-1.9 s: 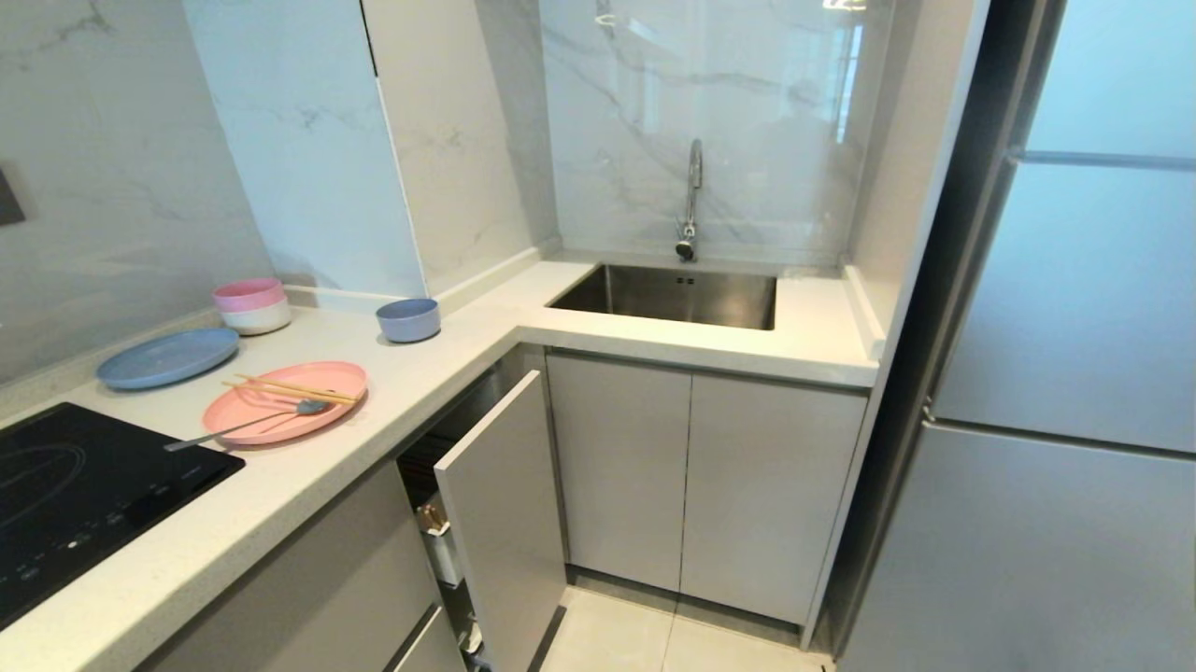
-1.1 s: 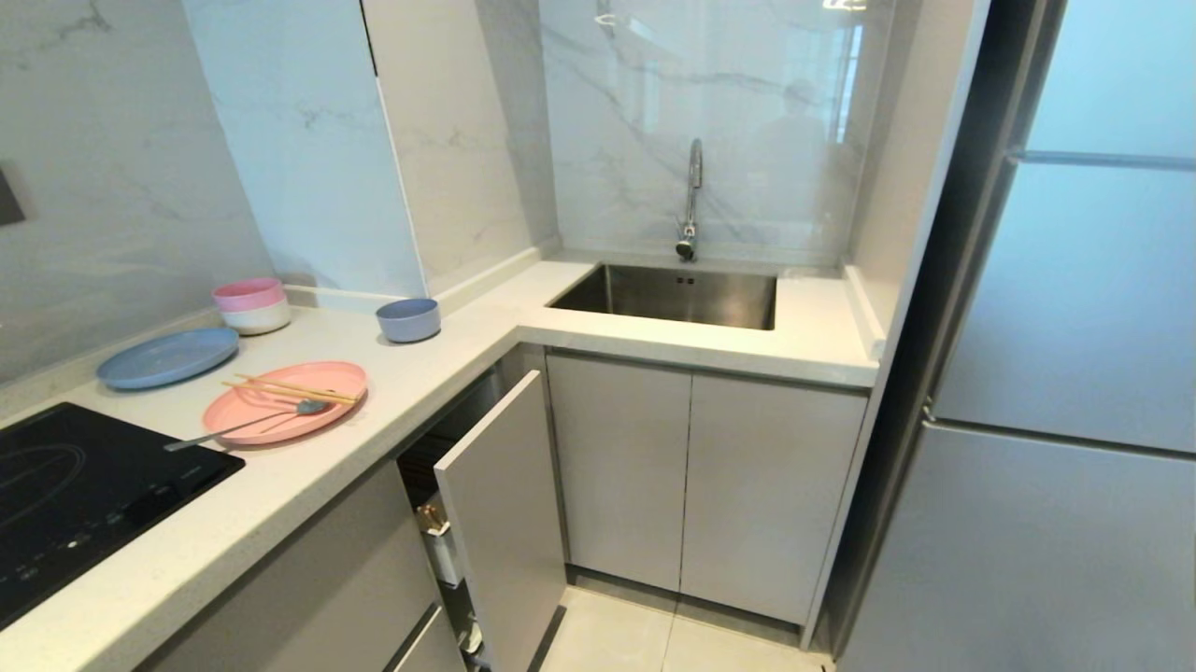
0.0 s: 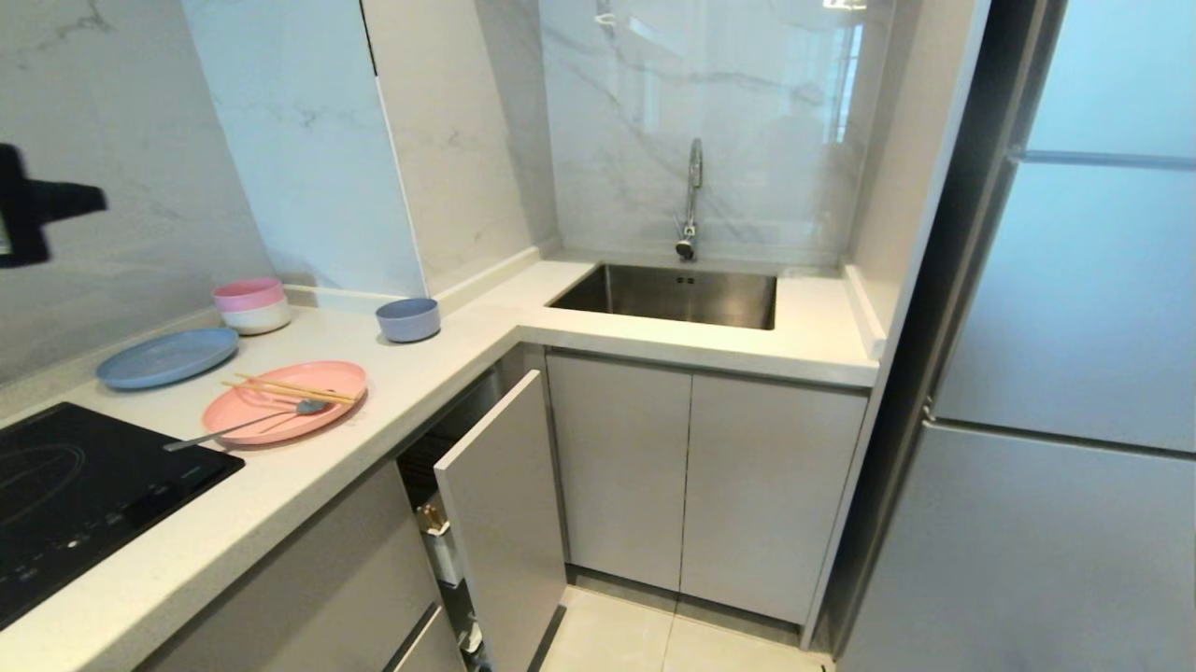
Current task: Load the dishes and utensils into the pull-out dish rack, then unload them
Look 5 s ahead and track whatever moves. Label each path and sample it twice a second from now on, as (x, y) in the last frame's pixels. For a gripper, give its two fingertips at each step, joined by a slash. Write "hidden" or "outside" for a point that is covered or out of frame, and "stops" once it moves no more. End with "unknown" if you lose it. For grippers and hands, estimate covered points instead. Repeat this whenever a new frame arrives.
pull-out dish rack drawer: (482, 525) (482, 525) (482, 525) (482, 525) (482, 525) (485, 525) (489, 527) (493, 528) (504, 532) (516, 536) (529, 541)
robot's left gripper: (115, 205)/(119, 205) (365, 310)/(367, 310) (433, 374)/(434, 374) (459, 388)/(465, 388) (455, 408)/(495, 412) (456, 419)/(510, 424) (467, 429)/(526, 432) (480, 437)/(541, 439) (503, 439)/(564, 441) (529, 442)/(591, 445) (558, 447)/(622, 453)

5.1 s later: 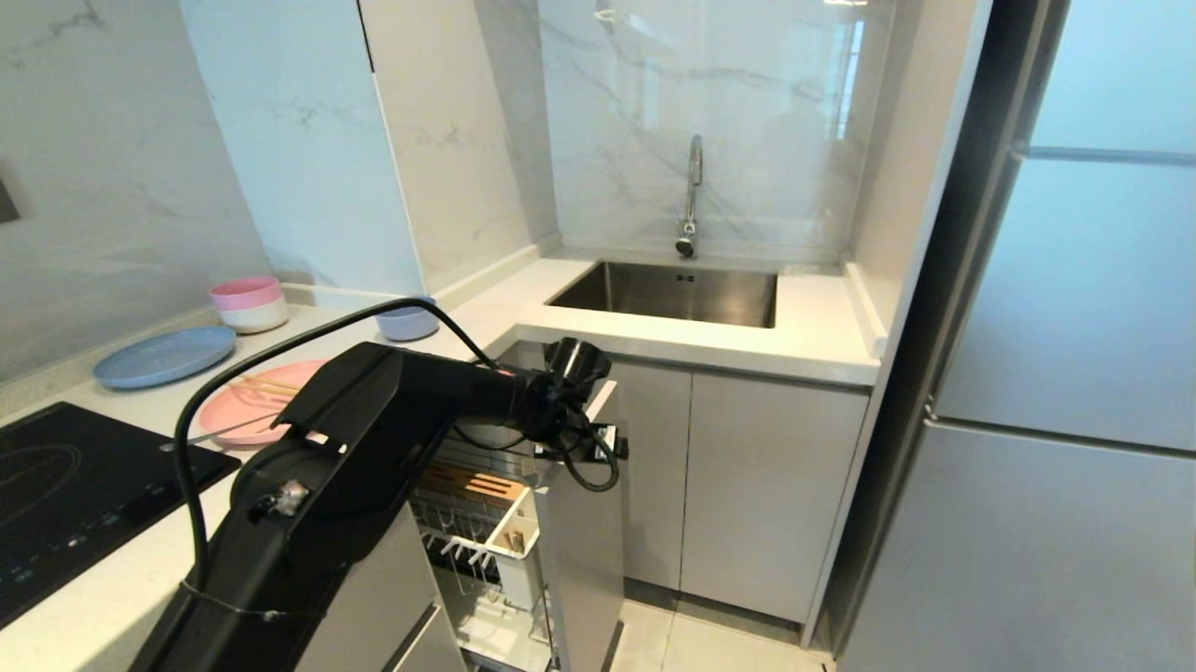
pull-out dish rack drawer: (531, 541) (542, 546) (553, 550) (563, 553) (570, 555) stops
robot's left gripper: (561, 448)/(624, 453) (584, 453)/(649, 461) (608, 462)/(674, 474) (628, 472)/(695, 486) (653, 483)/(723, 501) (660, 486)/(731, 504) (646, 476)/(719, 492) (624, 455)/(695, 468) (620, 409)/(629, 410) (545, 345)/(547, 345) (246, 250)/(249, 250)

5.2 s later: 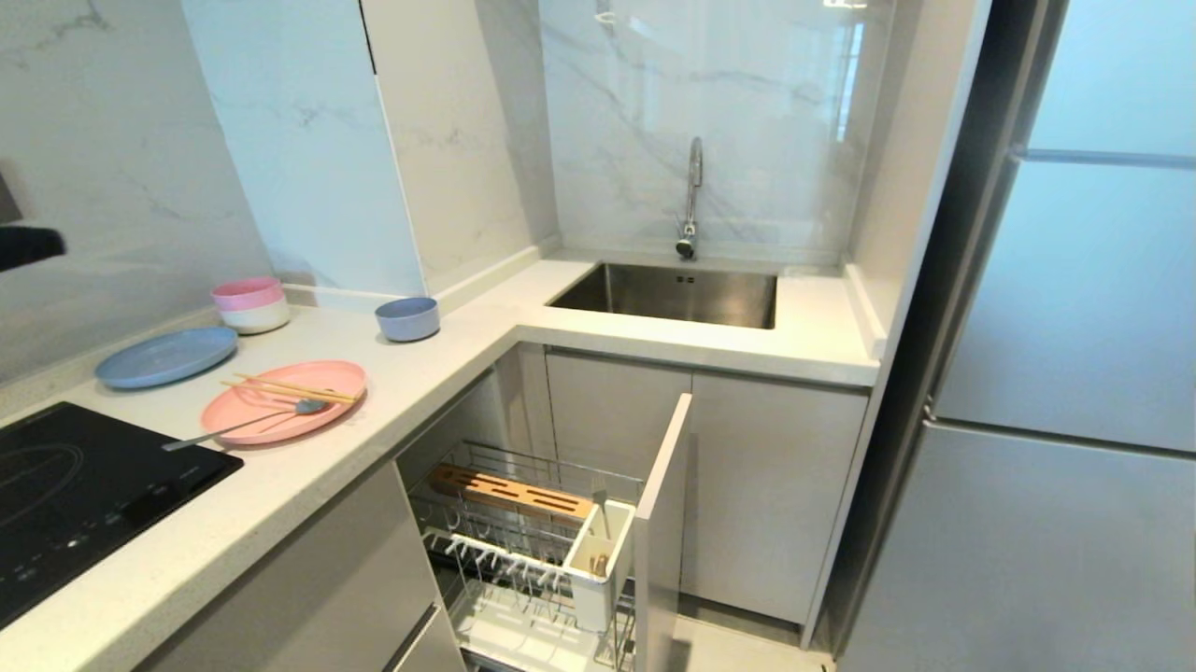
pull-out dish rack drawer: (574, 556) (574, 556) (574, 556) (574, 556) (574, 556) (574, 556) (574, 556) (574, 556) (574, 556) (568, 536) (561, 512)
robot's left gripper: (59, 240)/(62, 240) outside outside outside outside outside stops

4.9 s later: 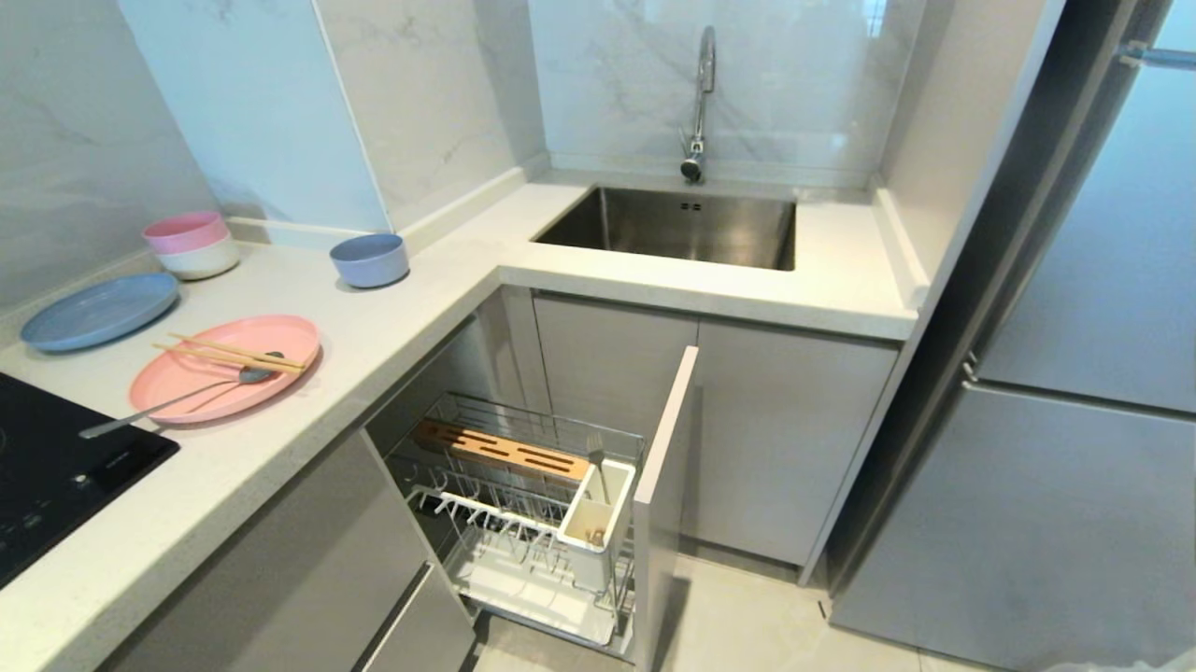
pull-out dish rack drawer: (562, 515) (554, 488) (546, 462) (536, 435) (526, 409) (516, 385) (508, 368) stops

